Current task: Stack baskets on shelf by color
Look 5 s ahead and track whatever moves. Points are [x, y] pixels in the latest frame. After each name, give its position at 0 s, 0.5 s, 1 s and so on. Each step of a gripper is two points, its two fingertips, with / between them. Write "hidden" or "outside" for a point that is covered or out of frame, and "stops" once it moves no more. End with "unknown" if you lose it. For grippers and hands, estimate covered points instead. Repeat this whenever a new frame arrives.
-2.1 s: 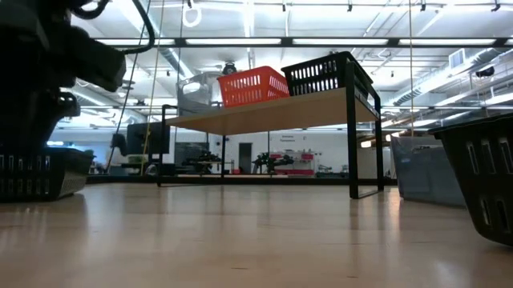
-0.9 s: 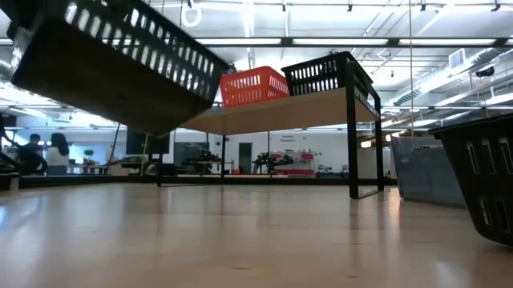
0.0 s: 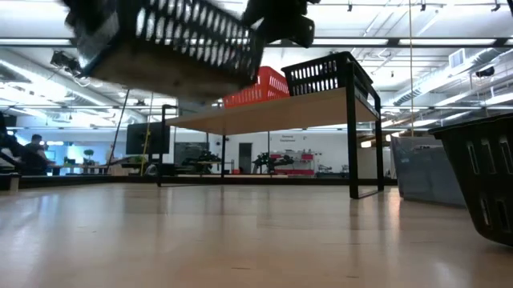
black slotted basket: [170, 42] [192, 15] [196, 12] [216, 12] [239, 12] [263, 15] [287, 19] [309, 23] [319, 37] [321, 53] [323, 66]
robot's left gripper: [106, 34]/[103, 34] outside outside outside outside outside outside [193, 21]/[184, 17] [193, 36]/[186, 31] [187, 28]/[179, 21] [192, 25]/[185, 17]
robot's right gripper: [245, 25]/[251, 46] [238, 17]/[244, 40] [250, 23]/[255, 47] [250, 39]/[251, 43] [261, 48]/[261, 48] [269, 12]/[269, 12] outside [324, 38]/[324, 38] [333, 55]/[333, 55] [334, 71]/[334, 71] [347, 86]/[347, 86]

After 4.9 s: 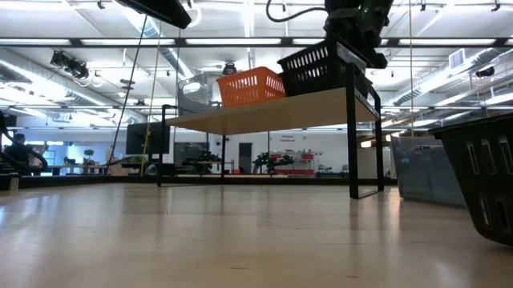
black slotted basket: [322, 64] [327, 70] [330, 75] [330, 76] [329, 76] [327, 75] [324, 73] stops
robot's left gripper: [190, 28]/[182, 21] [193, 24]/[186, 16] [193, 24]/[186, 16] [198, 28]/[192, 21] [198, 28]/[192, 21] [198, 28]/[192, 21] [196, 39]/[191, 32] [109, 12]/outside [143, 44]/[139, 38] [59, 52]/[48, 34] outside
robot's right gripper: [344, 79]/[344, 79] [350, 83]/[352, 85] [351, 78]/[355, 84] [356, 86]/[361, 91] [352, 89]/[355, 95] [350, 85]/[353, 92] [350, 84]/[352, 90] [350, 52]/[351, 61] [391, 6]/[383, 25] outside/[425, 16] [423, 68]/[406, 76]

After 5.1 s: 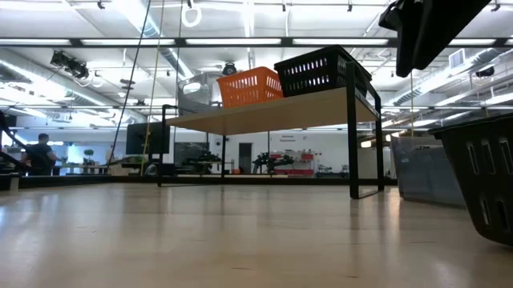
translucent gray bin: hidden hidden hidden hidden [42, 68] [101, 31] [176, 14] [205, 16] [212, 36] [218, 55] [220, 69]
robot's left gripper: outside outside outside outside outside outside outside [187, 10]/[186, 10] [191, 40]/[191, 40] [199, 63]/[199, 63] [198, 67]/[194, 68]
robot's right gripper: [420, 71]/[404, 78] [411, 54]/[396, 63] [447, 35]/[424, 50] [481, 17]/[449, 38] [487, 15]/[453, 36] [487, 15]/[453, 36] [486, 14]/[451, 35] [420, 37]/[400, 45] [416, 35]/[397, 45] [421, 29]/[402, 41] [427, 25]/[407, 39]

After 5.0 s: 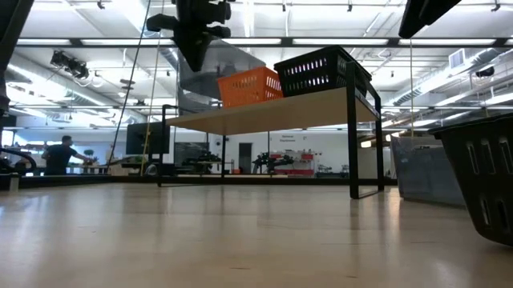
translucent gray bin: [220, 69] [215, 79] [212, 87] stops
robot's left gripper: [198, 67]/[194, 68] [200, 67]/[193, 67] [200, 67]/[194, 67] [200, 61]/[195, 62] [201, 55]/[197, 57] [200, 33]/[197, 33] outside outside outside outside outside
robot's right gripper: [427, 25]/[407, 39] [427, 25]/[407, 39] [427, 25]/[407, 39] [426, 24]/[406, 38] [427, 23]/[407, 38] [459, 16]/[430, 37] outside outside outside outside outside

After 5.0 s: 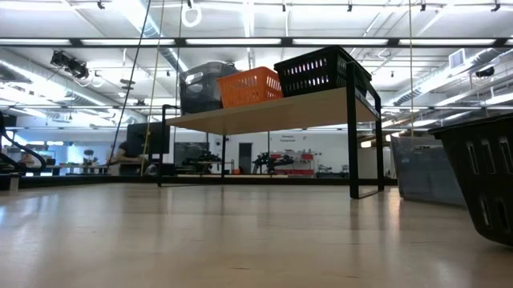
black slotted basket: [501, 180] [501, 180] [492, 178] [482, 176] [470, 174] [448, 169] [428, 161] [405, 154] stops
orange slotted basket: hidden hidden hidden hidden hidden hidden [496, 100] [446, 63] [390, 91] [417, 119] [417, 156]
robot's left gripper: outside outside outside outside outside outside outside outside [169, 42]/[164, 41] [105, 16]/[99, 14] outside
robot's right gripper: outside outside outside outside outside outside outside outside outside outside [406, 10]/[404, 30]

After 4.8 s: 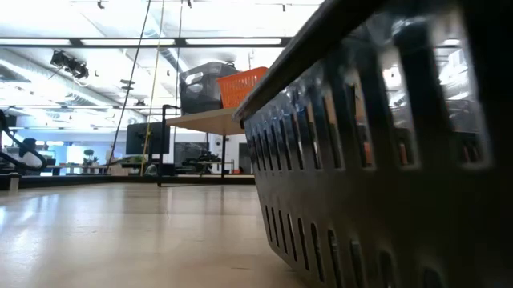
orange slotted basket: [417, 156] [417, 156] [417, 156] [417, 156] [418, 154] [408, 138] [345, 85] [282, 33] [232, 6] [236, 26] [256, 42]
robot's right gripper: outside/[406, 15] [412, 75]/[413, 77] [394, 109]/[399, 116] [384, 143]/[392, 149] [398, 170]/[401, 171] [435, 144]/[434, 145] [424, 2]/[424, 2] outside outside outside [263, 34]/[264, 35]

